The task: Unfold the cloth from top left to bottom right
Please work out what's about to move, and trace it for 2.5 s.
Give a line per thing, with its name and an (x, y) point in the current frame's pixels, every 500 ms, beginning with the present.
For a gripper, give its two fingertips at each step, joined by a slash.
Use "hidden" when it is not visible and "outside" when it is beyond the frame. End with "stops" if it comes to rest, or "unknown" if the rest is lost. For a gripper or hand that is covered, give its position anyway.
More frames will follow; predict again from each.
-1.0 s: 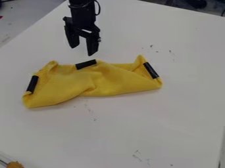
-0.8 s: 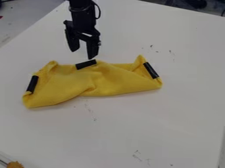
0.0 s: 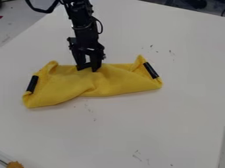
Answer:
yellow cloth with black tape: (89, 81) (90, 84) (91, 87) (92, 92) (94, 102) (95, 105)
black robot gripper: (82, 67)/(95, 71) (90, 75)/(95, 77) (94, 86)/(99, 88) (99, 101)/(103, 103) (104, 133)/(109, 135) (110, 145)/(139, 151)

